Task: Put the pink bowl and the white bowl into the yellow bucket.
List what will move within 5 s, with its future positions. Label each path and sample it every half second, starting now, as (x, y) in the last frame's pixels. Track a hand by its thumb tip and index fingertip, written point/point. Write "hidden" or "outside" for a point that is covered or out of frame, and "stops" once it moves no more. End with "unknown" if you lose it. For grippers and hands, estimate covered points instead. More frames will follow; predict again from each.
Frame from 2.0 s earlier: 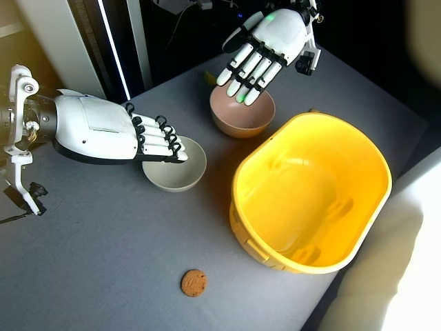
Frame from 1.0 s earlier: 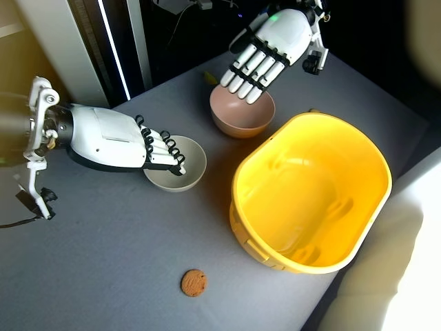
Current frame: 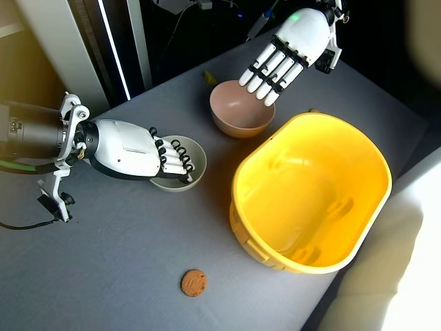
pink bowl: (243, 109) (243, 109) (243, 109) (243, 109) (243, 109) (243, 108) (244, 107) (247, 105) (249, 103) (250, 98) (252, 93)
white bowl: (174, 163) (175, 163) (175, 163) (177, 163) (180, 163) (180, 163) (180, 163) (176, 163) (175, 165) (185, 145) (197, 132)
left robot hand: (145, 159)/(183, 152) (147, 162)/(185, 153) (149, 166)/(187, 154) (150, 168)/(188, 154) (152, 169)/(189, 154) (153, 171)/(183, 156) (154, 173)/(176, 158) (151, 174)/(166, 157) (148, 172)/(165, 157) (158, 149)/(174, 137) (168, 139)/(185, 123)
right robot hand: (263, 61)/(242, 83) (260, 65)/(236, 86) (257, 70)/(230, 89) (255, 76)/(227, 95) (254, 83)/(226, 105) (254, 86)/(228, 107) (255, 87)/(230, 108) (257, 87)/(236, 99) (261, 84)/(242, 96) (264, 74)/(248, 83) (267, 63)/(252, 70)

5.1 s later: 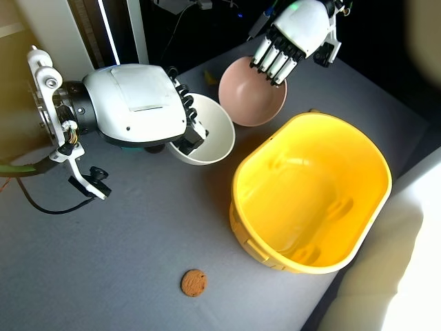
pink bowl: (253, 92) (274, 84) (299, 76) (319, 85) (319, 105) (321, 127) (331, 149) (324, 164) (318, 176) stops
white bowl: (199, 129) (223, 128) (236, 131) (273, 138) (293, 176) (297, 203) (291, 200) (286, 207) (273, 226) stops
left robot hand: (170, 137)/(187, 121) (192, 139)/(208, 119) (203, 141)/(222, 121) (230, 147)/(254, 126) (250, 179)/(273, 162) (255, 205)/(278, 187) (251, 200)/(277, 184) (245, 185)/(287, 169) (234, 146)/(293, 131) (208, 101)/(251, 85) (192, 91)/(229, 75)
right robot hand: (268, 61)/(252, 67) (287, 52)/(274, 59) (309, 43)/(296, 50) (327, 51)/(313, 59) (328, 67)/(313, 76) (330, 87)/(315, 97) (335, 102)/(324, 116) (323, 99)/(324, 124) (287, 75)/(308, 111) (274, 58)/(283, 99) (273, 57)/(279, 98)

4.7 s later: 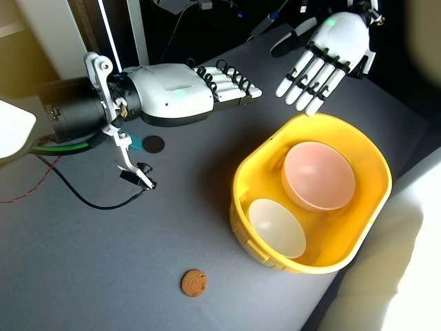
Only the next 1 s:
left robot hand: (198, 88)/(234, 72) (187, 93)/(226, 77) (183, 91)/(223, 75)

